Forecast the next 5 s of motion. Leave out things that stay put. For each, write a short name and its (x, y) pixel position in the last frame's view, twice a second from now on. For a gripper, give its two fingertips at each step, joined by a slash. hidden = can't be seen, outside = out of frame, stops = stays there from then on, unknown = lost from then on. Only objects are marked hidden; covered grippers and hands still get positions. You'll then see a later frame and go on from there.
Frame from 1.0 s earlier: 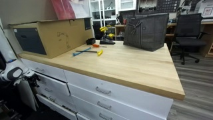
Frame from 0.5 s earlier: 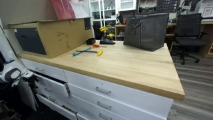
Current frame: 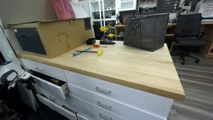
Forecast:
gripper: (35, 89)/(35, 83) (35, 89)/(35, 83) (35, 89)/(35, 83) (31, 87)/(31, 82) (21, 80)/(19, 74) (24, 71)/(23, 65) (26, 72)/(28, 65) (25, 74)/(30, 66) (23, 73)/(29, 66) (20, 76)/(28, 70) (23, 80)/(31, 74)

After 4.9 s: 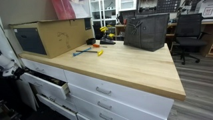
white drawer with metal handle: (47, 84) (47, 84) (47, 84) (47, 84) (45, 85) (40, 88) (36, 91) stops
gripper: (22, 80)/(30, 73) (26, 80)/(34, 74) (28, 81)/(35, 75) (31, 84)/(37, 77) (25, 85)/(32, 78) (11, 90)/(20, 83) (5, 92)/(14, 85) (5, 78)/(10, 71) (13, 69)/(15, 62) (16, 67)/(19, 60) (16, 68)/(20, 61)

